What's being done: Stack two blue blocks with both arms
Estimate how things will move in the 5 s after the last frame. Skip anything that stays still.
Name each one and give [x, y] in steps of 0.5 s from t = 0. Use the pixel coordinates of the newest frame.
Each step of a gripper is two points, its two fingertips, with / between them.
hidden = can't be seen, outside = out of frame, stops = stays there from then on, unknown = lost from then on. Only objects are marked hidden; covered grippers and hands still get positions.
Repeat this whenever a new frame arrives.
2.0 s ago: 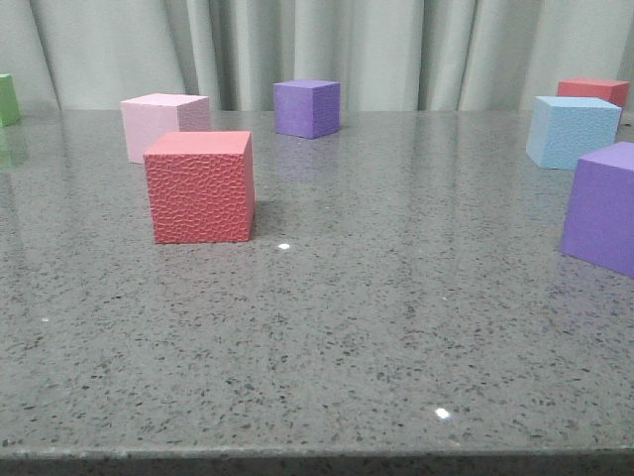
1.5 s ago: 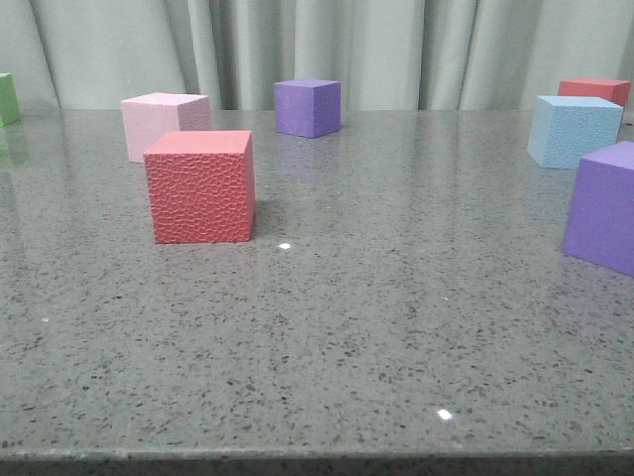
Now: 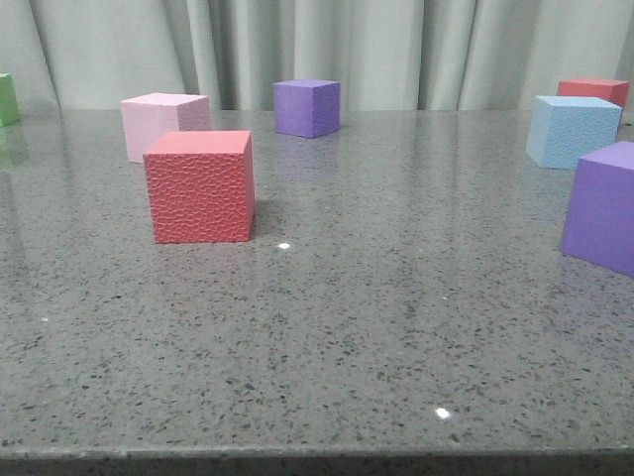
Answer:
textured light blue block: [574, 132] [574, 132] [574, 132] [574, 132] [574, 132] [574, 132] [577, 132] [562, 99] [416, 29] [371, 61] [325, 94]
robot's right gripper: outside outside outside [579, 4]/outside [562, 59]/outside [545, 91]/[613, 101] [540, 121]/[600, 130] [526, 92]/[579, 100] [374, 9]/[426, 24] [273, 71]/[327, 88] [266, 96]/[318, 111]

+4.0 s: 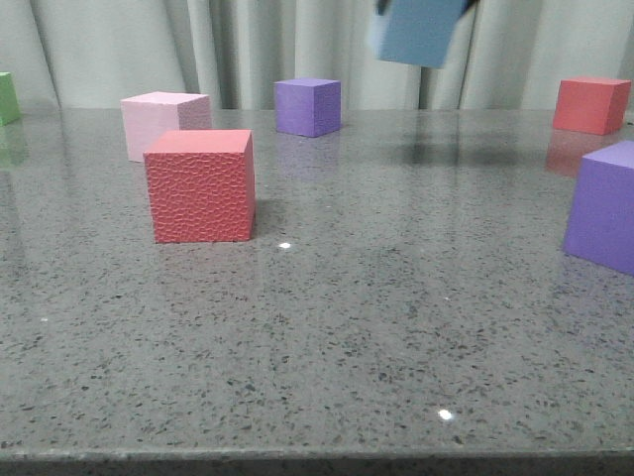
textured light blue block: [416, 29] [371, 61] [325, 94] [298, 115] [299, 120] [300, 126] [300, 134] [299, 145] stops
robot's right gripper: [374, 9]/[426, 24] [273, 71]/[327, 88] [266, 96]/[318, 111] [266, 97]/[319, 113] [267, 112]/[320, 126] [268, 112]/[320, 126] [269, 114]/[321, 129] [260, 113]/[322, 131] outside/[335, 10] outside outside

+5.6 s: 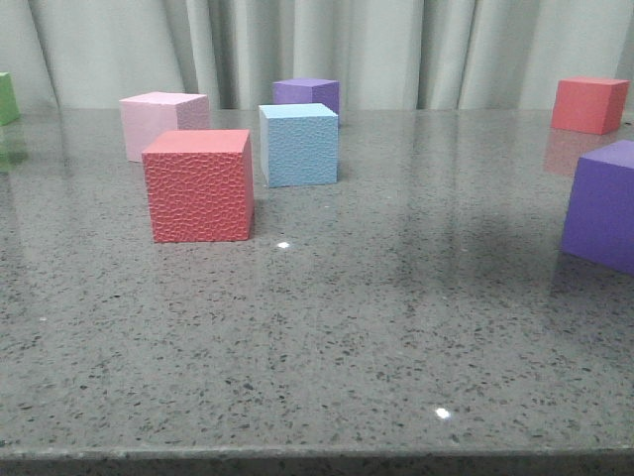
smooth light blue block: hidden hidden hidden [48, 38] [166, 0] [268, 46] [284, 55] [293, 64] [292, 72] [297, 75] [297, 75]
robot's left gripper: outside outside outside outside outside [226, 2]/outside [247, 19]/[293, 0] [251, 19]/outside [246, 23]/outside outside outside

